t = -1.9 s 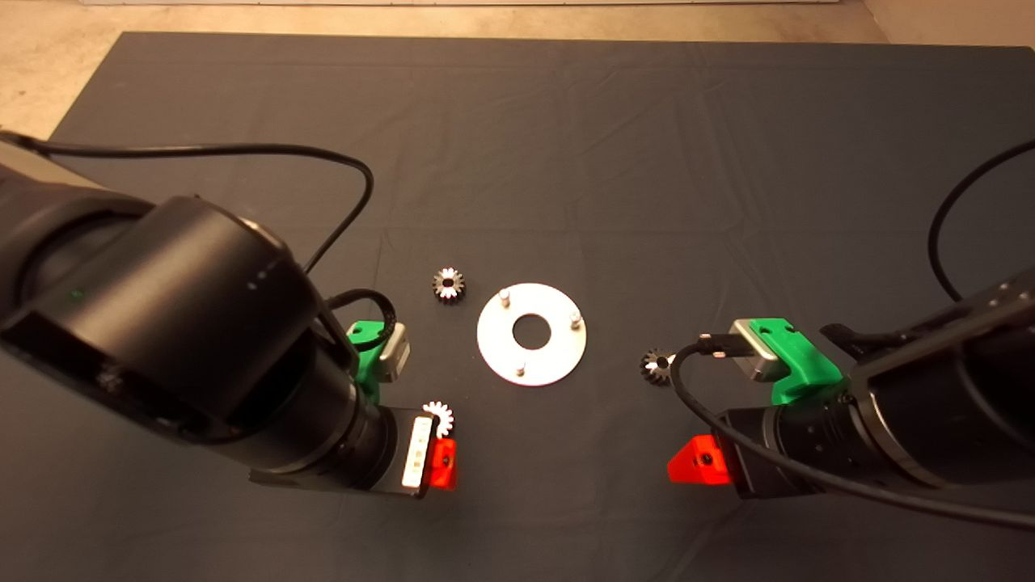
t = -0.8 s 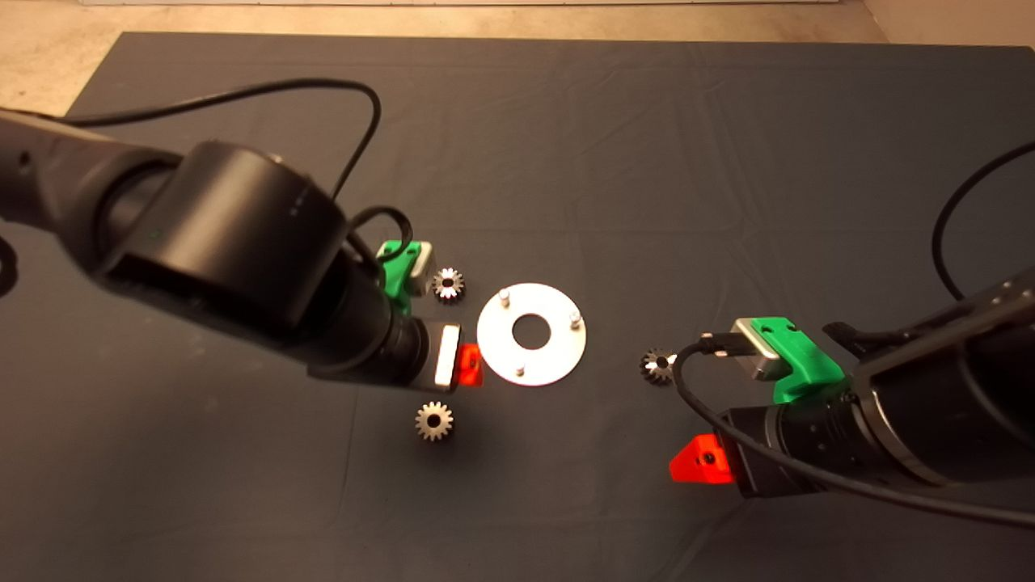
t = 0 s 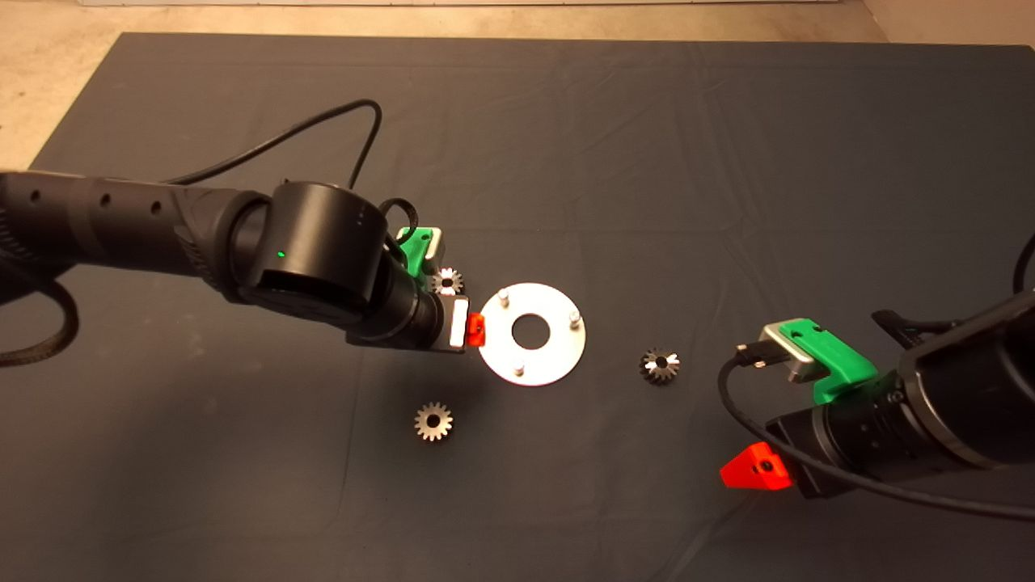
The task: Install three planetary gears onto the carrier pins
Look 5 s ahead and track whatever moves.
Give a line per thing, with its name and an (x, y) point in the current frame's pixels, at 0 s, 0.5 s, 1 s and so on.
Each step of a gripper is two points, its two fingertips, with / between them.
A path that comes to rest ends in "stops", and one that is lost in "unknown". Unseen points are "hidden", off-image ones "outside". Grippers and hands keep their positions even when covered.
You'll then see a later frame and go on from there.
robot's left gripper: (396, 338)/(475, 340) (396, 310)/(469, 309) (409, 303)/(477, 301) (422, 297)/(489, 299) (413, 291)/(477, 294) (421, 290)/(477, 293) (428, 288)/(476, 289) (431, 286)/(471, 287) (434, 287)/(466, 287) stops
robot's right gripper: (729, 473)/(816, 450) (725, 464)/(804, 437) (720, 455)/(798, 429) (718, 450)/(795, 425) (718, 455)/(795, 430) stops

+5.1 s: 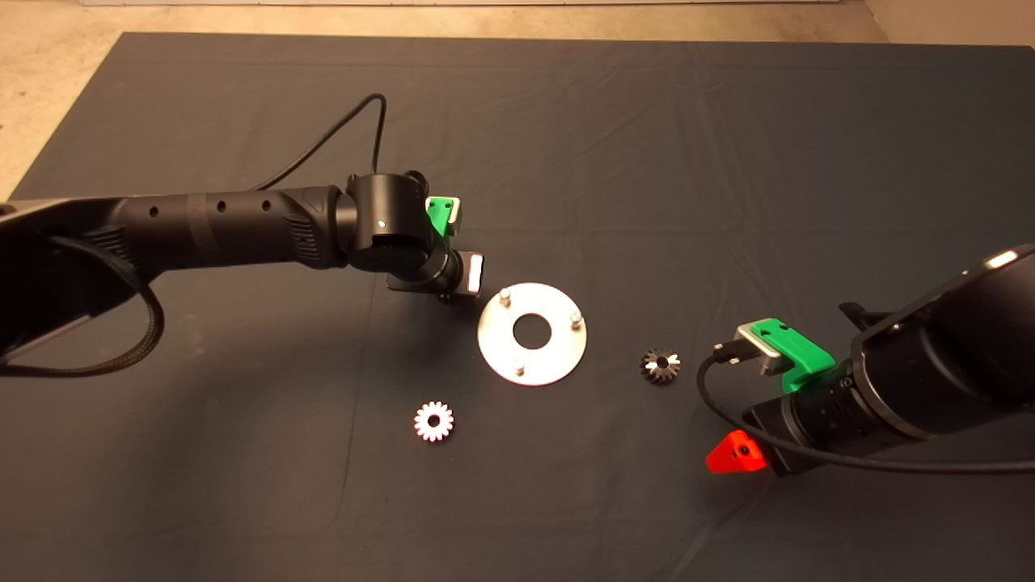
small silver gear: (450, 286) (450, 286) (448, 284) (462, 283) (485, 281) (488, 275) (505, 278) (500, 277) (499, 282) (498, 291) (498, 291)
robot's left gripper: (441, 287)/(464, 288) (442, 288)/(464, 289) (441, 291)/(464, 293) (444, 287)/(468, 286) (482, 279)/(507, 279) (480, 275)/(505, 274) (495, 275)/(520, 275) (491, 275)/(516, 273) (490, 284)/(514, 283) stops

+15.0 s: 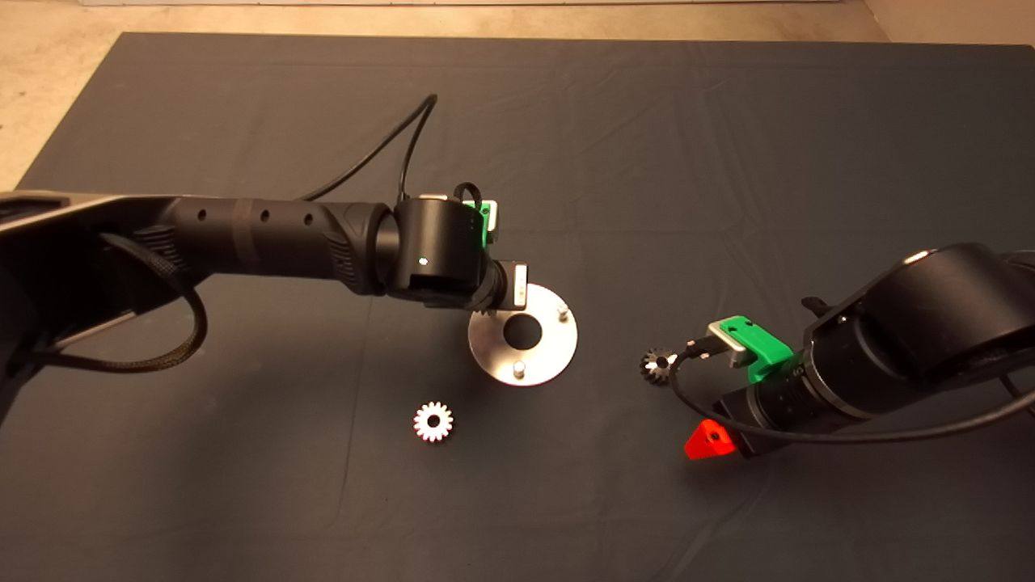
robot's left gripper: (478, 297)/(502, 297) (478, 300)/(502, 300) (479, 299)/(503, 300) (478, 301)/(502, 303) (475, 308)/(498, 309) (461, 306)/(489, 307) (455, 306)/(493, 307) (350, 349)/(402, 346) (285, 420)/(346, 416) (311, 434)/(373, 433) (329, 473)/(389, 469)
robot's right gripper: (695, 449)/(766, 424) (695, 449)/(766, 424) (695, 449)/(766, 424) (695, 449)/(766, 424) (695, 449)/(765, 424) (695, 449)/(766, 424) (695, 449)/(766, 424) (682, 445)/(751, 421) (622, 402)/(686, 378) (619, 368)/(683, 344) (619, 359)/(683, 335)

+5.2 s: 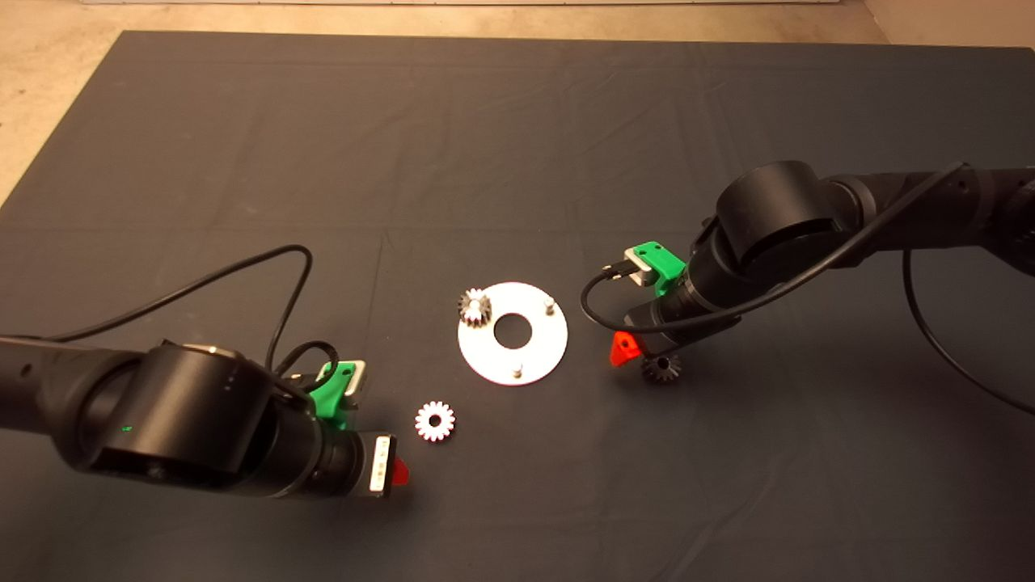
robot's left gripper: (340, 481)/(399, 477) (391, 470)/(447, 471) (399, 445)/(452, 445) (404, 430)/(457, 430) (419, 425)/(469, 426) (424, 425)/(466, 425) stops

